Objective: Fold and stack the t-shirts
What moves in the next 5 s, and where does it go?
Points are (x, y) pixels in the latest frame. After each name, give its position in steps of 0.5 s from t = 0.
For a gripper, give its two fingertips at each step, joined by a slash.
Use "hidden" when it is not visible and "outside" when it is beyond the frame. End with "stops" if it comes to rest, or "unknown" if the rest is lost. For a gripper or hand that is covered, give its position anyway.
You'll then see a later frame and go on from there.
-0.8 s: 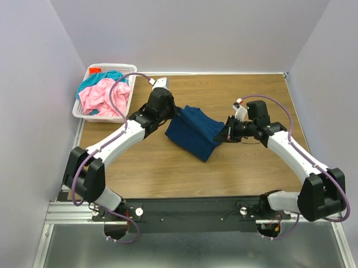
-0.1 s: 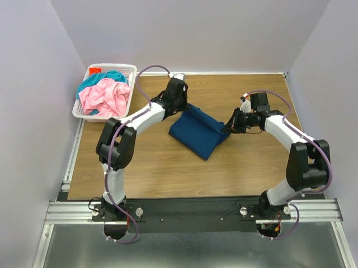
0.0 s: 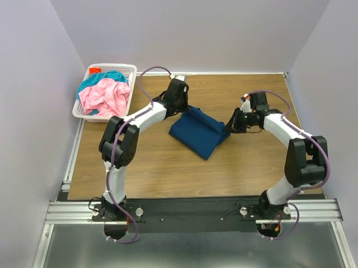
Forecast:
folded navy blue t-shirt: (200, 131) (200, 131) (200, 131) (200, 132) (199, 134) (199, 135) (199, 135) (196, 132) (217, 116) (241, 102) (258, 96)
robot's left gripper: (187, 107)/(187, 107) (177, 108)/(192, 108) (184, 113)/(199, 113) (180, 132)/(194, 131) (180, 141)/(194, 140) (171, 125)/(186, 123) (165, 125)/(181, 123) (159, 128)/(175, 125) (146, 123)/(162, 119) (130, 122)/(146, 115) (127, 119)/(142, 112)
robot's right gripper: (223, 131)/(223, 131) (224, 122)/(237, 129) (212, 125)/(223, 131) (207, 122)/(218, 128) (203, 120)/(215, 124) (214, 118)/(229, 120) (217, 137)/(228, 141) (213, 135)/(216, 136) (226, 115)/(226, 115) (261, 93)/(261, 93) (274, 88)/(274, 88)

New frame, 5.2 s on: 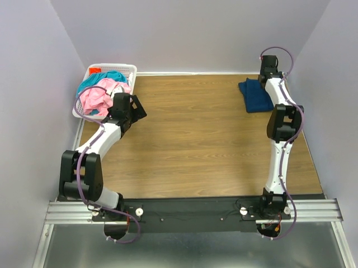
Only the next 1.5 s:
robot's left gripper: (127, 119)/(142, 111) (127, 116)/(142, 109) (124, 108)/(140, 100) (133, 118)/(149, 113)
robot's right gripper: (278, 88)/(279, 87) (274, 86)/(291, 81) (252, 76)/(272, 77) (237, 126)/(252, 131)

